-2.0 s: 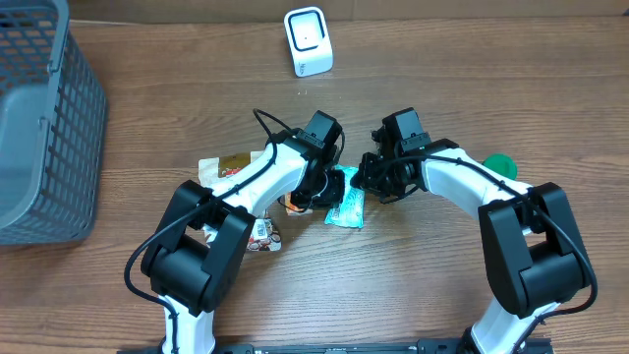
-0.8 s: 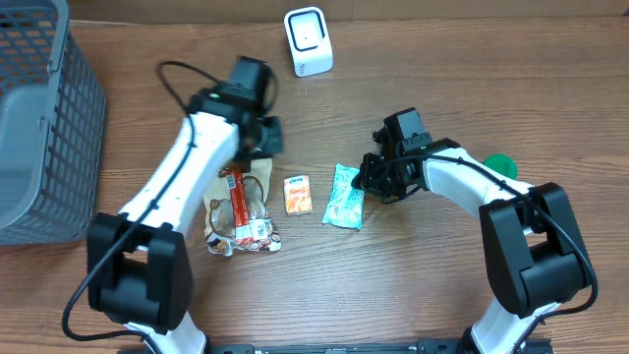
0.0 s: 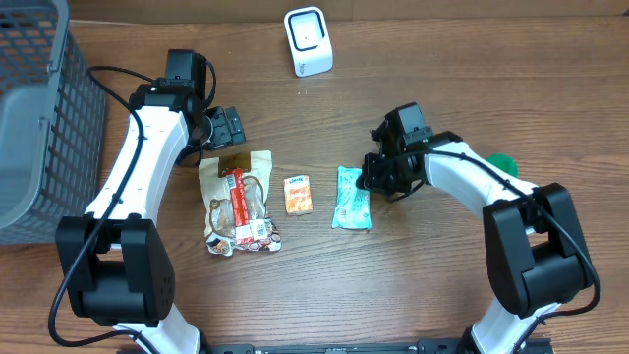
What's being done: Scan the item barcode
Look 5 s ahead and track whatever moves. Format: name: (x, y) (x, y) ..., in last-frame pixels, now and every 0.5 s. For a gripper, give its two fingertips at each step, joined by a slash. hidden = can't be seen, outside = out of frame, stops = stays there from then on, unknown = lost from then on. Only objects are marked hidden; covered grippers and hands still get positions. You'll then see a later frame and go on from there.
teal packet: (352, 198) (368, 124) (392, 53) (363, 38) (335, 22) (312, 14) (311, 18) (311, 25) hidden hidden hidden
robot's right gripper: (361, 184)/(361, 184) (374, 104)/(375, 104) (402, 32)/(402, 31) (351, 10)/(351, 10) outside outside (311, 8)/(312, 8) (304, 19)/(304, 19) (302, 21)/(302, 21) outside (414, 106)/(414, 106)

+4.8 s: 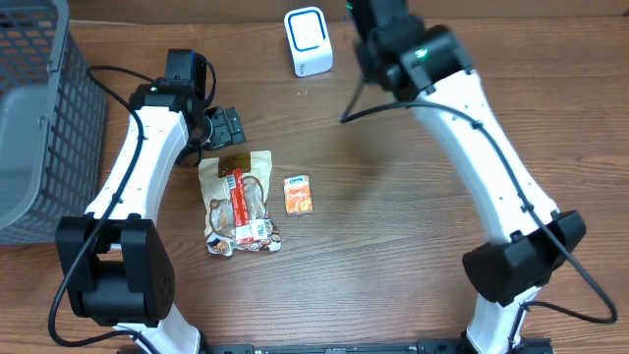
teal packet: hidden hidden (423, 188) (423, 188) (423, 188) (423, 188) (423, 188) (424, 188) (427, 188) (442, 186) (447, 185)
robot's right gripper: (396, 50)/(397, 49) (425, 151)/(426, 151) (419, 168)/(434, 167) (403, 163)/(440, 162) (410, 165)/(437, 165) (414, 164)/(433, 164) (410, 174)/(428, 174) (403, 162)/(424, 162) (379, 191)/(400, 190) (404, 199)/(427, 198) (416, 195)/(439, 195)

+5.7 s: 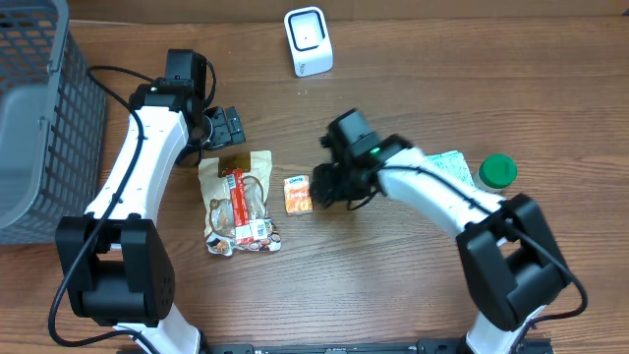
robot's right gripper: (310, 194)/(331, 192) (294, 195)/(316, 191) (298, 191)/(315, 189) (298, 195)/(313, 194) (299, 200)/(312, 199) (302, 192)/(317, 192) (309, 179)/(321, 179) (304, 184)/(316, 184) (307, 184)/(317, 183) (308, 189)/(316, 188) (309, 193)/(314, 193)

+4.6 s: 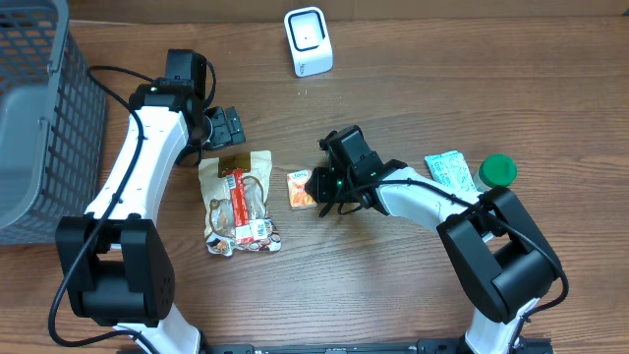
small orange tissue pack: (302, 190) (301, 195) (313, 183) (336, 169) (374, 149) (391, 149) (391, 162) (383, 158) (366, 157) (343, 169) (346, 170)
robot's right gripper: (308, 189)/(316, 189) (309, 194)/(310, 194) (321, 182)/(321, 182) (344, 172)/(344, 172) (389, 146)/(389, 146) (404, 150)/(404, 150) (402, 165)/(402, 165) (397, 155)/(397, 155) (376, 159)/(376, 159) (350, 170)/(350, 170) (354, 170)/(354, 170)

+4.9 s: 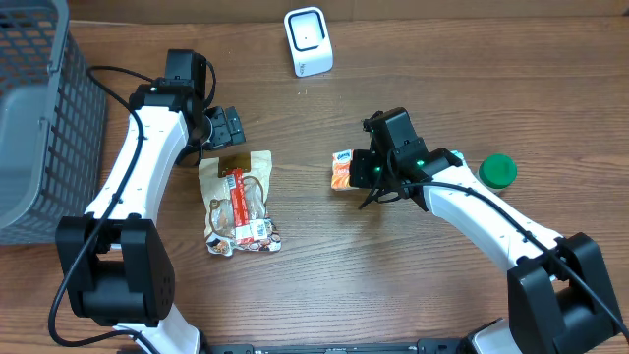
small orange tissue pack: (346, 170) (347, 168) (345, 113) (333, 42) hidden hidden hidden hidden (450, 163) hidden hidden
robot's right gripper: (353, 170)/(353, 170) (355, 167)/(355, 167) (354, 126)/(354, 126) (350, 25)/(350, 25) (327, 23)/(327, 23) (319, 18)/(319, 18) (324, 23)/(324, 23) (380, 26)/(380, 26) (454, 143)/(454, 143) (449, 169)/(469, 168) (366, 148)/(387, 151)

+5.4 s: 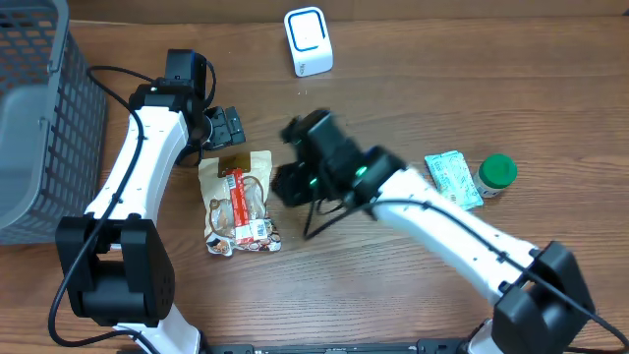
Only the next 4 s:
red stick sachet: (238, 206) (238, 206) (237, 206) (237, 207) (251, 202) (278, 190) (289, 213) (303, 221) (323, 188)
robot's right gripper: (278, 186)/(293, 182) (235, 233)/(250, 224) (238, 229)/(252, 222) (245, 229)/(246, 228) (260, 222)/(260, 222) (290, 215)/(290, 215) (301, 241)/(302, 241) (320, 251)/(320, 251) (337, 217)/(337, 217)

